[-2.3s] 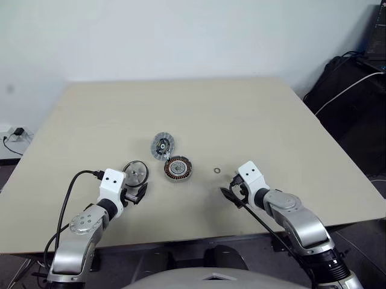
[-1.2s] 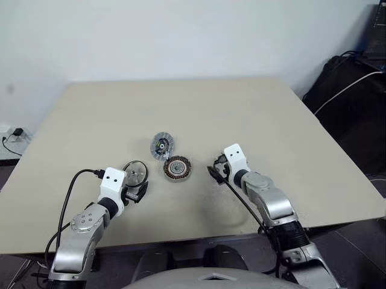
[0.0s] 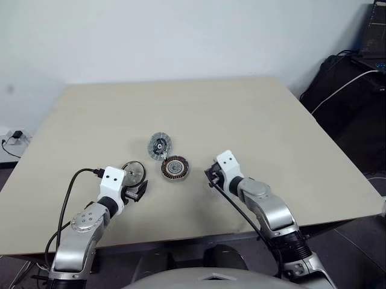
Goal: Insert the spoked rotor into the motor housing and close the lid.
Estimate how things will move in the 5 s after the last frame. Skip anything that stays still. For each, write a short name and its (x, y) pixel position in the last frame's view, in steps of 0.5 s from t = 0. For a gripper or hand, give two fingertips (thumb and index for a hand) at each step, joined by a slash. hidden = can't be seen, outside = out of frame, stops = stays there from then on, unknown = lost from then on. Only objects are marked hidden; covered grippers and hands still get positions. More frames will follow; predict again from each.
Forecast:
right gripper: (204, 172)/(207, 169) (178, 167)/(180, 165) (170, 168)/(173, 166) (169, 168)/(172, 166) (169, 166)/(172, 164) (166, 168)/(169, 166) (166, 169)/(168, 166) (167, 167)/(169, 165) (168, 166)/(170, 164) (169, 166)/(172, 165) (170, 168)/(173, 166)

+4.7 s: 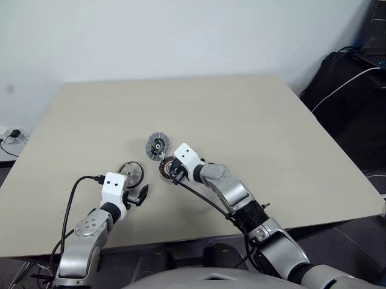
spoked rotor: (131, 174) (131, 174) (131, 174) (131, 174) (135, 173) (136, 173) (139, 170) (109, 154) (177, 142) (180, 158) (178, 162)
left gripper: (123, 181)/(148, 184) (123, 181)/(148, 184) (117, 176)/(142, 177) (110, 169)/(134, 169) (122, 177)/(141, 173) (130, 178)/(140, 174) (138, 177)/(140, 174) (111, 162)/(113, 158) (174, 154)/(177, 151) (178, 165)/(180, 162) (178, 166)/(180, 163)
right gripper: (170, 167)/(173, 166) (170, 168)/(173, 166) (176, 165)/(178, 163) (182, 162)/(185, 159) (188, 163)/(191, 160) (189, 163)/(193, 160) (191, 163)/(194, 160) (194, 164)/(197, 161) (203, 167)/(206, 165) (207, 169)/(209, 166) (207, 169)/(209, 166)

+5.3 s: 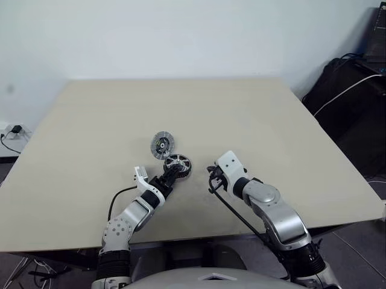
spoked rotor: (177, 165) (177, 169) (177, 171) (180, 171) (180, 172) (178, 174) (176, 175) stops
motor housing with copper coils: (177, 168) (177, 170) (177, 173) (180, 173) (179, 174) (178, 175) stops
round gray motor lid: (162, 146) (172, 145) (181, 146) (186, 147) (185, 147) (184, 148) stops
left gripper: (178, 167)/(180, 164) (172, 164)/(173, 160) (172, 165)/(174, 162) (171, 162)/(172, 158) (163, 164)/(169, 158) (155, 167)/(165, 160) (141, 164)/(160, 160) (147, 171)/(159, 169) (152, 179)/(157, 178) (158, 181)/(161, 180) (162, 182)/(165, 181)
right gripper: (207, 169)/(209, 166) (205, 167)/(208, 165) (204, 167)/(206, 164) (203, 167)/(206, 164) (203, 167)/(205, 165) (202, 168)/(204, 166) (196, 169)/(198, 167) (187, 173)/(190, 170) (178, 177)/(181, 174) (181, 185)/(183, 172) (184, 190)/(186, 169)

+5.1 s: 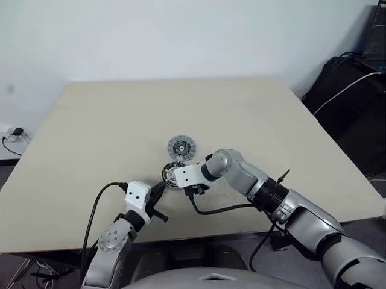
spoked rotor: (175, 175) (177, 172) (192, 179) (198, 180) (193, 180) (189, 179) stops
motor housing with copper coils: (175, 176) (177, 174) (190, 181) (196, 182) (193, 181) (189, 181) stops
round gray motor lid: (182, 148) (189, 148) (214, 164) (224, 172) (221, 170) (217, 168) (215, 170) (207, 164) (198, 157) (189, 150) (191, 151)
right gripper: (185, 191)/(186, 168) (184, 185)/(186, 168) (193, 191)/(195, 175) (194, 191)/(199, 175) (186, 190)/(193, 174) (185, 167)/(196, 153) (202, 104)/(212, 105) (215, 95)/(223, 99) (227, 100)/(234, 102) (236, 105)/(241, 105) (232, 107)/(236, 108)
human hand: outside outside outside outside outside outside outside outside outside (193, 154)/(195, 145) (299, 193)/(296, 185)

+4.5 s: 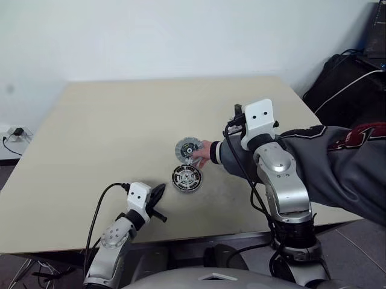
spoked rotor: (187, 178) (187, 178) (187, 178) (188, 177) (188, 177) (190, 177) (195, 187) (192, 178) (186, 175) (185, 175) (180, 176)
motor housing with copper coils: (187, 179) (187, 179) (187, 179) (188, 179) (188, 179) (190, 178) (194, 189) (191, 180) (186, 177) (185, 176) (180, 177)
round gray motor lid: (189, 150) (191, 151) (191, 151) (192, 151) (192, 151) (200, 152) (212, 166) (218, 167) (212, 162) (208, 162) (203, 162)
right gripper: (236, 105)/(241, 105) (232, 107)/(236, 108) (198, 173)/(205, 160) (202, 196)/(212, 160) (201, 199)/(207, 166) (199, 190)/(201, 171) (198, 199)/(201, 181) (189, 189)/(194, 174) (180, 186)/(189, 169) (171, 129)/(180, 121) (212, 141)/(217, 136)
human hand: (193, 154)/(195, 145) (299, 193)/(296, 185) outside outside outside outside outside outside outside outside outside

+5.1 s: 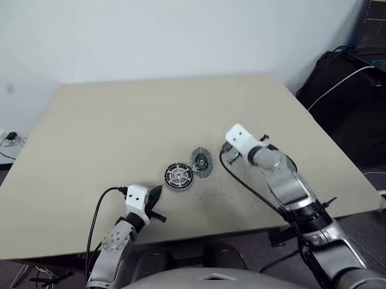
round gray motor lid: (201, 162) (195, 165) (186, 168) (180, 173) (181, 172) (182, 172) (180, 173) stops
right gripper: (223, 148)/(226, 143) (207, 164)/(212, 159) (191, 170)/(197, 163) (177, 176)/(185, 168) (175, 176)/(181, 163) (173, 184)/(183, 161) (177, 181)/(188, 160) (179, 181)/(187, 163) stops

